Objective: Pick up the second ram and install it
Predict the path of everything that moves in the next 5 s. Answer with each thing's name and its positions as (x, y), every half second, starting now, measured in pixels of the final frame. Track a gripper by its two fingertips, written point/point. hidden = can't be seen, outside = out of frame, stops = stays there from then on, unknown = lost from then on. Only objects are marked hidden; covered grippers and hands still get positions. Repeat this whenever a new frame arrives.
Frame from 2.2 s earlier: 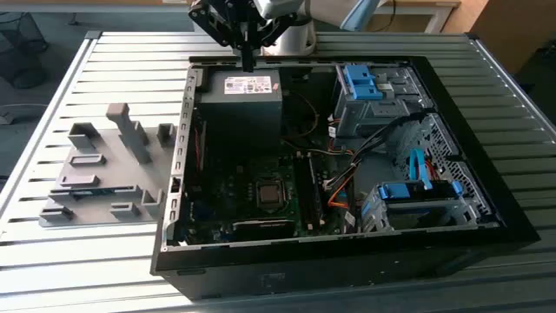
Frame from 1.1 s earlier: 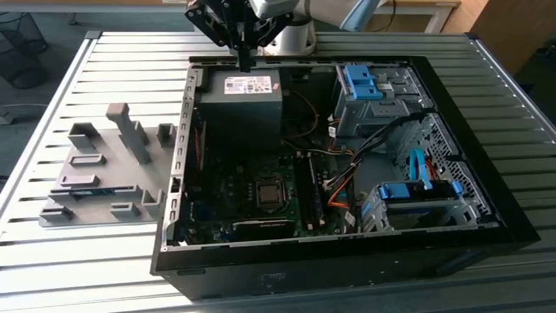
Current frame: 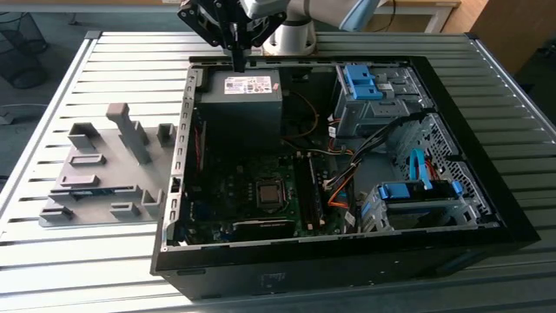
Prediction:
gripper: (239, 76)/(239, 76) (236, 76)/(236, 76) (234, 76)/(234, 76) (231, 76)/(231, 76) (228, 76)/(228, 76) (224, 76)/(224, 76) (222, 77)/(222, 77) (219, 77)/(219, 77) (217, 77)/(217, 77) (215, 77)/(214, 77) (212, 77)/(212, 77)

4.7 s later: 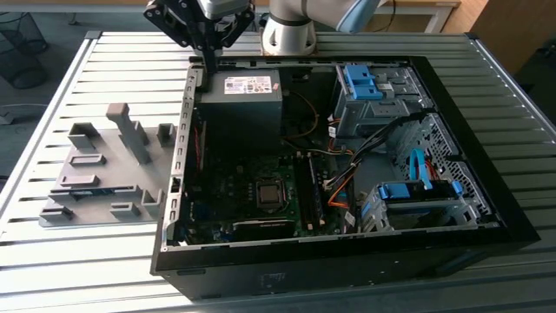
gripper: (214, 77)/(214, 77) (211, 77)/(211, 77) (207, 77)/(207, 77) (205, 77)/(205, 77) (203, 77)/(203, 77) (201, 77)/(200, 77) (198, 77)/(198, 77) (196, 77)/(196, 77) (194, 77)/(194, 77) stops

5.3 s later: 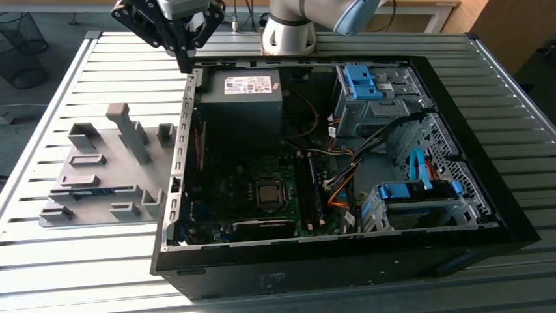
gripper: (189, 77)/(189, 77) (187, 78)/(187, 78) (185, 78)/(185, 78) (183, 78)/(183, 78) (181, 78)/(181, 78) (180, 78)/(179, 78) (177, 78)/(177, 78) (175, 78)/(175, 78) (174, 78)/(173, 78) (171, 78)/(171, 78) (168, 78)/(168, 78)

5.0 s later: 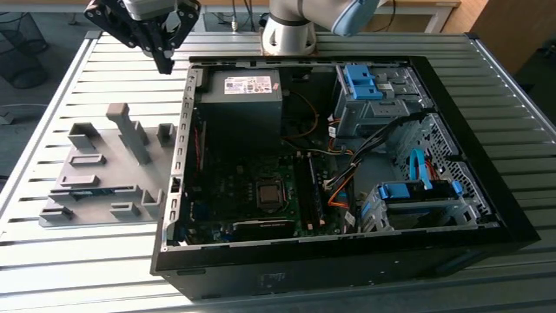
gripper: (168, 78)/(168, 78) (164, 78)/(164, 78) (161, 79)/(161, 79) (158, 79)/(158, 79) (158, 79)/(158, 79) (158, 79)/(158, 79) (157, 79)/(157, 79) (156, 79)/(155, 79) (153, 79)/(153, 79) stops

